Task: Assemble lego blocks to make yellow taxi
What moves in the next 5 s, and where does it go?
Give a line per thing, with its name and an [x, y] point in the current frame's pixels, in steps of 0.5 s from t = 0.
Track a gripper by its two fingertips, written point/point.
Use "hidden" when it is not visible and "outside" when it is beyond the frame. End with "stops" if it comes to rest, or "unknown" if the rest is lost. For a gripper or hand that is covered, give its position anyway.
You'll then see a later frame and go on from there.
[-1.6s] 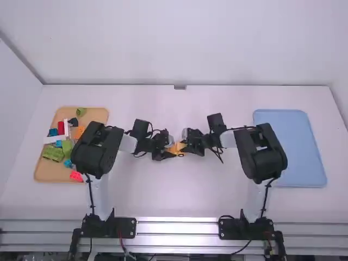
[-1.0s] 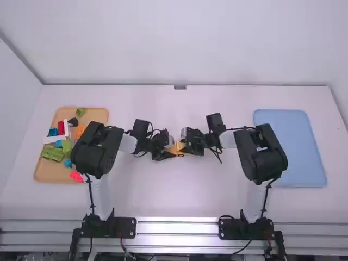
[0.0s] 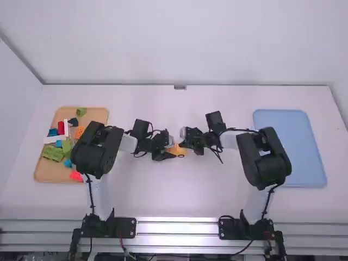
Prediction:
robot's left gripper: [174, 145]/[175, 156] [175, 146]/[176, 157] [175, 146]/[176, 157] [175, 146]/[176, 157] [175, 143]/[176, 161] [163, 146]/[167, 163] [141, 130]/[152, 141] [92, 120]/[112, 113] [64, 131]/[84, 117] [74, 135]/[89, 124] [81, 136]/[90, 129]
robot's right gripper: [179, 145]/[179, 145] [179, 148]/[179, 148] [179, 148]/[179, 148] [180, 148]/[181, 138] [185, 142]/[190, 123] [183, 142]/[188, 123] [182, 138]/[188, 119] [181, 134]/[188, 115] stops

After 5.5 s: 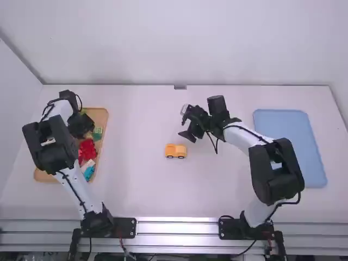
robot's left gripper: [85, 137]/[92, 132] [87, 140]/[94, 134] [88, 138]/[92, 135] [88, 140]/[93, 136] [87, 138]/[91, 135] [84, 114]/[88, 112] [134, 114]/[139, 115] [161, 122]/[164, 126] [163, 126]/[165, 130] [167, 127]/[169, 131] [168, 126]/[171, 129]
robot's right gripper: [179, 133]/[187, 114] [179, 133]/[187, 114] [179, 133]/[187, 114] [179, 133]/[187, 115] [179, 133]/[187, 115] [176, 123]/[186, 106] [183, 110]/[194, 98] [181, 116]/[187, 111] [173, 125]/[177, 122] [170, 129]/[173, 125] [170, 128]/[173, 125]

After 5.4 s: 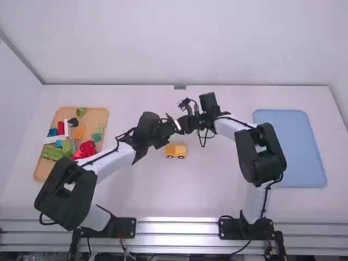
yellow lego roof block: hidden hidden hidden [175, 128] [174, 128] [173, 130] [171, 131] [171, 132] [170, 132] [168, 135] [162, 141]
robot's left gripper: [167, 127]/[169, 130] [166, 126]/[168, 130] [160, 116]/[173, 134] [157, 115]/[170, 134] [162, 123]/[168, 142] [165, 124]/[170, 143] [169, 127]/[172, 144] [169, 128]/[172, 139] [169, 131]/[171, 138] [169, 132]/[170, 137] [158, 141]/[159, 146]
robot's right gripper: [167, 129]/[170, 126] [167, 128]/[169, 127] [168, 128]/[170, 126] [176, 127]/[178, 124] [175, 130]/[175, 125] [173, 134]/[172, 128] [172, 134]/[171, 128] [172, 134]/[171, 128] [171, 136]/[170, 130] [173, 142]/[168, 123] [179, 119]/[184, 102]

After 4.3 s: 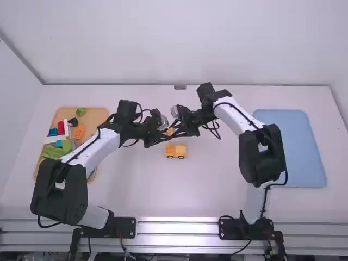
yellow lego roof block: [170, 132] [165, 138] [159, 145] [156, 149] [157, 150] [158, 151] [158, 151] [158, 151] [158, 152] [158, 151] [157, 147]
robot's left gripper: [169, 132]/[171, 137] [163, 137]/[165, 143] [154, 139]/[155, 145] [154, 145]/[155, 151] [156, 149]/[156, 154] [157, 144]/[157, 162] [152, 138]/[153, 158] [157, 143]/[160, 162] [158, 150]/[159, 155] [158, 150]/[158, 154] [157, 147]/[157, 152]
robot's right gripper: [171, 136]/[170, 130] [175, 133]/[173, 114] [180, 113]/[192, 100] [184, 111]/[203, 99] [191, 115]/[211, 106] [191, 115]/[211, 106] [190, 115]/[210, 106] [188, 117]/[207, 106] [188, 117]/[207, 106] [190, 117]/[209, 107] [191, 126]/[209, 113]

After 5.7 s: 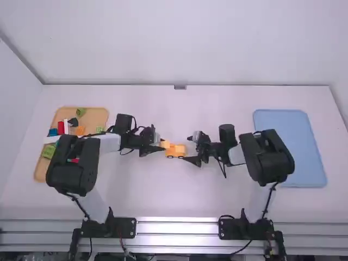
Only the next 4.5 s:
yellow lego roof block: [165, 145] [166, 145] [170, 147] [171, 149] [171, 150] stops
robot's left gripper: [165, 142]/[165, 148] [166, 141]/[167, 147] [170, 146]/[171, 151] [170, 146]/[171, 152] [171, 149]/[171, 154] [173, 150]/[173, 155] [173, 149]/[173, 157] [172, 144]/[172, 160] [173, 151]/[173, 151] [175, 152]/[175, 152]
robot's right gripper: [183, 158]/[187, 139] [182, 159]/[183, 140] [175, 161]/[175, 142] [175, 157]/[176, 146] [177, 158]/[177, 147] stops

